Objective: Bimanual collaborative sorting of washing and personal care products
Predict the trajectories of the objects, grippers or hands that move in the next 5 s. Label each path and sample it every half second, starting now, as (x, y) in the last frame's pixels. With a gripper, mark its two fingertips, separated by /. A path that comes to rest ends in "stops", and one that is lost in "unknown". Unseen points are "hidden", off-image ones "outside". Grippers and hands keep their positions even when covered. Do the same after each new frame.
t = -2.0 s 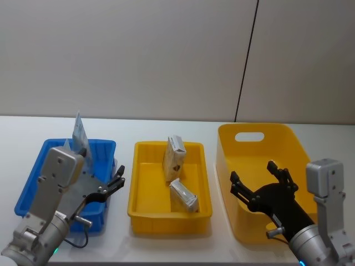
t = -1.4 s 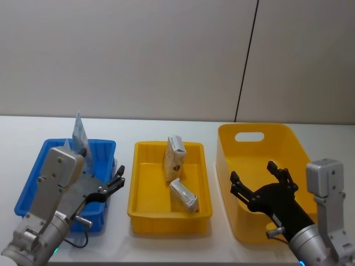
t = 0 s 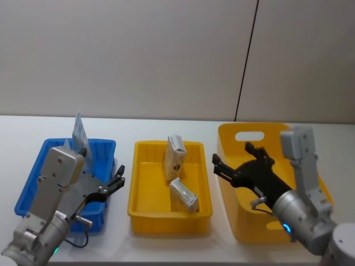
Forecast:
small beige tissue pack: (184, 198) (184, 198) (184, 198) (184, 198) (184, 198) (184, 198) (183, 198) (183, 198) (186, 196) (192, 182) (197, 155)
robot's right gripper: (213, 157)/(245, 144) (179, 155)/(205, 139) (158, 161)/(183, 144) (154, 164)/(179, 148) (154, 173)/(179, 157) (154, 190)/(178, 173) (155, 201)/(179, 184) (166, 208)/(186, 191) (182, 204)/(192, 195) (190, 187)/(198, 180) (194, 157)/(203, 150)

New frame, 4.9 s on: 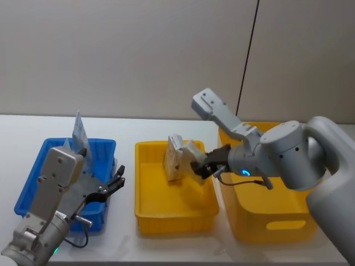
small beige tissue pack: (195, 162) (203, 130) (232, 124) (276, 192) (285, 209) stops
robot's left gripper: (86, 151)/(122, 169) (86, 151)/(122, 169) (86, 151)/(122, 169) (86, 151)/(122, 169) (86, 151)/(122, 169) (86, 151)/(122, 169) (78, 149)/(115, 164) (60, 146)/(98, 156) (47, 151)/(84, 156) (43, 162)/(79, 163) (52, 167)/(82, 166)
robot's right gripper: (193, 163)/(202, 156) (202, 135)/(212, 128) (230, 125)/(242, 120) (249, 139)/(277, 130) (250, 139)/(285, 128) (242, 136)/(277, 121) (238, 138)/(272, 122) stops

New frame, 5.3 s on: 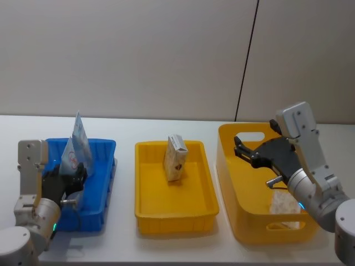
light blue and white tube: (72, 177) (73, 175) (74, 172) (78, 159) (83, 146) (98, 132) (128, 116) (154, 108) (167, 107) (172, 108) (173, 110)
robot's left gripper: (61, 167)/(81, 166) (66, 166)/(81, 166) (66, 158)/(78, 159) (67, 149)/(77, 150) (73, 133)/(83, 135) (92, 111)/(101, 113) (124, 95)/(134, 97) (154, 88)/(163, 91) (168, 87)/(177, 91) (172, 86)/(181, 90) (173, 86)/(182, 90)
robot's right gripper: (236, 139)/(270, 122) (236, 139)/(270, 122) (236, 139)/(270, 122) (236, 139)/(270, 122) (236, 139)/(270, 122) (236, 139)/(270, 122) (236, 139)/(270, 122) (234, 138)/(268, 121) (217, 135)/(249, 115) (201, 137)/(231, 113) (196, 142)/(225, 116)

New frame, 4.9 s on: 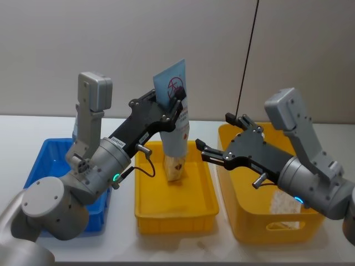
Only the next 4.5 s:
light blue and white tube: (172, 109) (173, 111) (173, 112) (172, 115) (172, 122) (172, 129) (178, 129) (210, 122) (250, 117) (284, 134)
robot's left gripper: (173, 86)/(182, 90) (174, 86)/(183, 90) (174, 86)/(183, 90) (174, 86)/(183, 90) (174, 86)/(183, 90) (171, 84)/(188, 91) (163, 81)/(195, 95) stops
robot's right gripper: (197, 142)/(226, 116) (192, 140)/(219, 115) (178, 137)/(203, 114) (161, 141)/(185, 119) (156, 135)/(172, 122) (161, 129)/(167, 124) (172, 125)/(176, 122) (204, 117)/(208, 115) (244, 112)/(250, 110) (276, 115)/(299, 109)

